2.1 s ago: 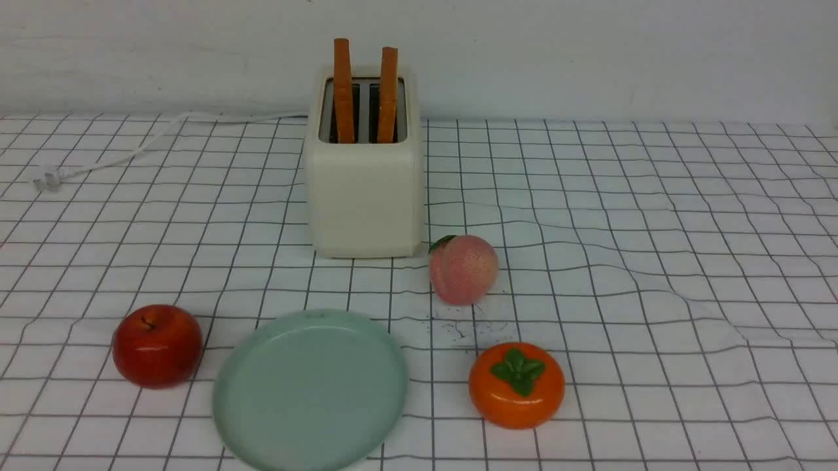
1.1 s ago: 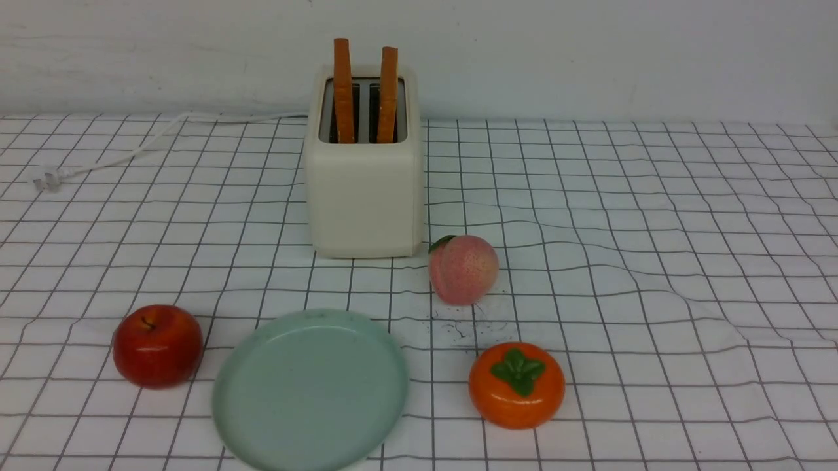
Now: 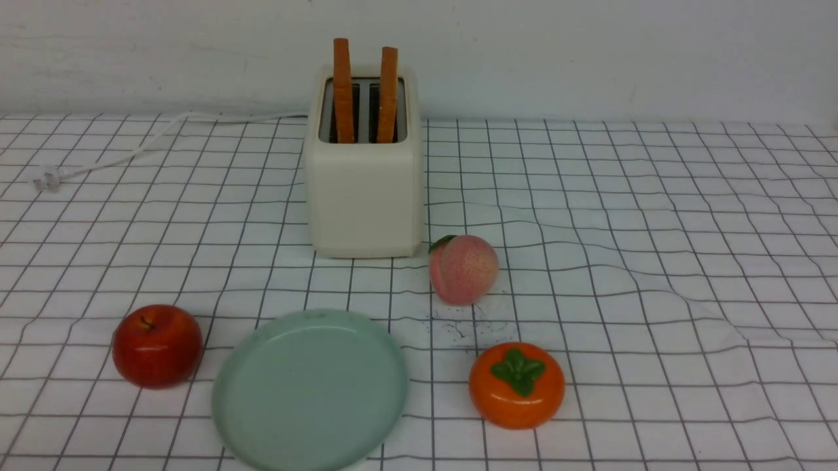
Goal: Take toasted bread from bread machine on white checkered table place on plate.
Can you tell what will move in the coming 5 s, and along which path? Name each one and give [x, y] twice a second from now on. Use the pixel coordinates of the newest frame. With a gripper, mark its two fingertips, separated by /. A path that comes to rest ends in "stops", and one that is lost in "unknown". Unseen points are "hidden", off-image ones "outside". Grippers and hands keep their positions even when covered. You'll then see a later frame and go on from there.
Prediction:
toasted bread slice: [343, 99] [343, 99] [343, 99] [343, 99] [343, 99] [342, 98] [340, 97] [330, 8] [287, 315] [309, 395] [313, 394]
robot's left gripper: outside outside [10, 131]/[10, 131] [278, 74]/[278, 74] [321, 88]/[361, 84] [327, 79]/[360, 76] [338, 65]/[347, 64] outside [276, 237]/[289, 236] [306, 321]/[317, 319] [318, 321]/[329, 319]

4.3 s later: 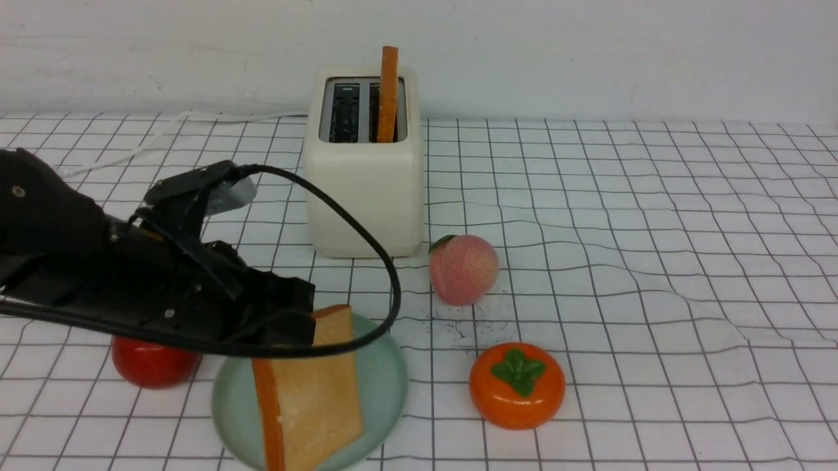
toasted bread slice: [388, 102] [388, 102] [388, 102] [388, 102] [388, 102] [388, 102] [388, 102] [388, 102] [396, 95] [421, 71] [433, 191]
robot's left gripper: [296, 336]/[307, 335] [316, 311]/[326, 308] [309, 341]/[339, 335] [253, 262]/[314, 264] [195, 185]/[195, 185] outside outside outside outside outside [33, 376]/[33, 376]
robot's right gripper: outside outside outside outside [810, 287]/[817, 285] [523, 208]/[525, 207] [370, 76]/[412, 69] [364, 99]/[405, 95] [393, 95]/[404, 95] outside [463, 142]/[475, 137]

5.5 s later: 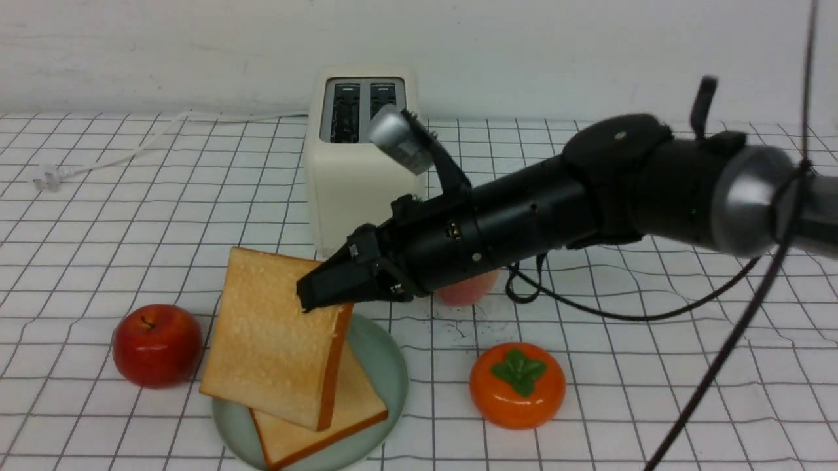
toasted bread slice: [278, 338] [304, 362] [322, 373] stops
robot's right gripper: [302, 293]/[311, 294] [310, 321]/[333, 323] [367, 280]/[406, 269] [675, 264]/[676, 263] outside outside outside outside outside stops

